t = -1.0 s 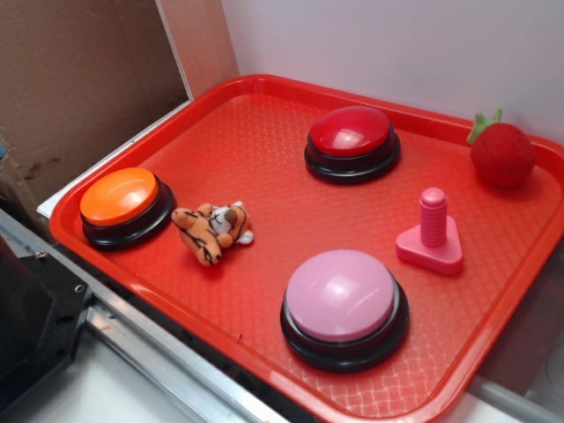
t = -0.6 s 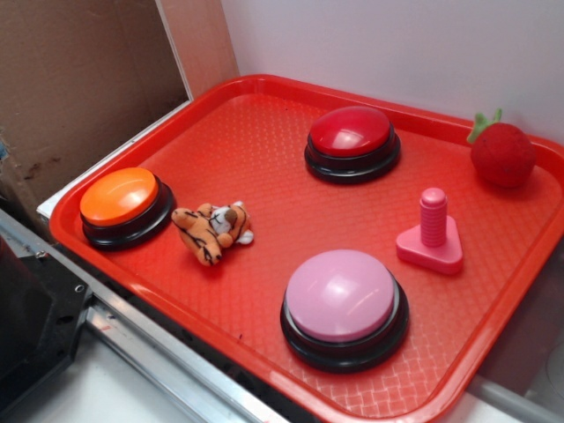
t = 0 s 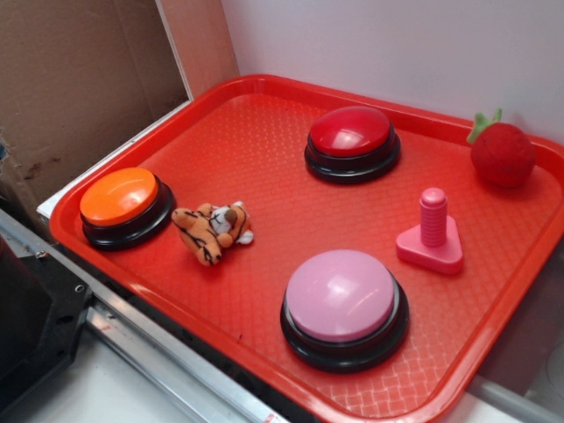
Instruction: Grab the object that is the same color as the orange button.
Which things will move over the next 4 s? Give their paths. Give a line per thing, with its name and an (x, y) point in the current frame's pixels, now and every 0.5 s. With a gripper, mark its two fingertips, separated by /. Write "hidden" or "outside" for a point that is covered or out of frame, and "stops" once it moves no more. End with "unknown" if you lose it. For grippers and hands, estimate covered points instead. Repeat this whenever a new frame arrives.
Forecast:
orange plush tiger: (212, 231) (212, 231) (212, 231) (211, 232) (209, 232) (207, 220) (204, 199) (202, 178) (200, 165)
robot's right gripper: outside (225, 91)/(271, 112) (236, 167)/(271, 189) (224, 156)/(261, 175) (228, 194)/(263, 218) (202, 208)/(236, 233) (224, 246)/(255, 276) (229, 246)/(253, 268) (199, 101)/(226, 111)

